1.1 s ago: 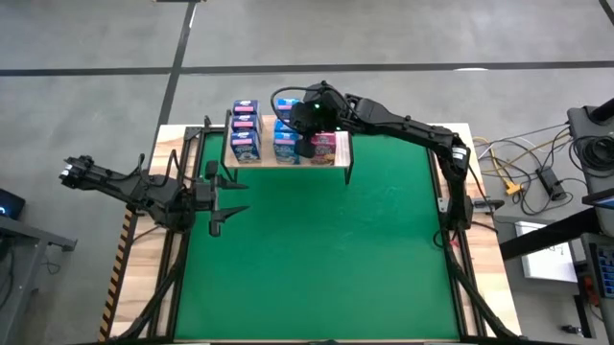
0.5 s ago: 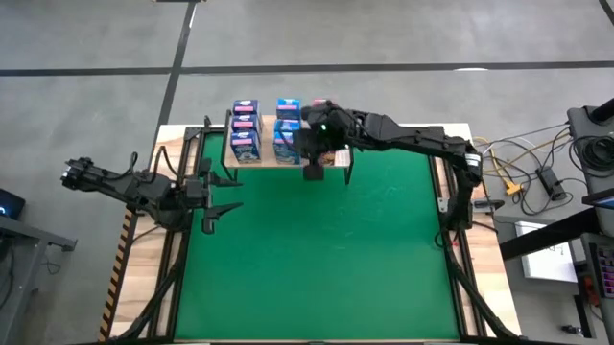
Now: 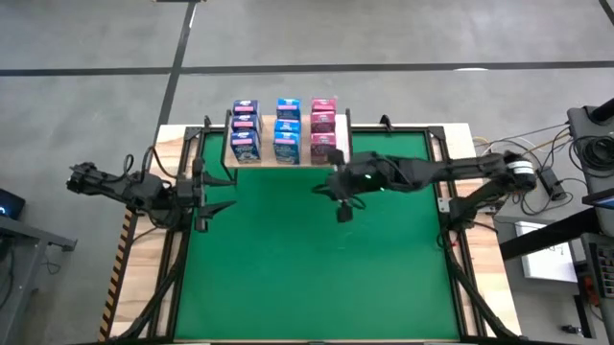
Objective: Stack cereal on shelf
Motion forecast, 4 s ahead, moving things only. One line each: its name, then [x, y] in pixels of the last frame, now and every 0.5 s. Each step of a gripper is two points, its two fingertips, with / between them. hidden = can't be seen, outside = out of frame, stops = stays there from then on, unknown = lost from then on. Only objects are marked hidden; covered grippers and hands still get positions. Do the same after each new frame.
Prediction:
robot's right gripper: [309, 188]/[309, 188] [344, 191]/[344, 191] [366, 194]/[366, 194] [385, 197]/[385, 197] [391, 197]/[391, 197] [385, 198]/[385, 198] stops

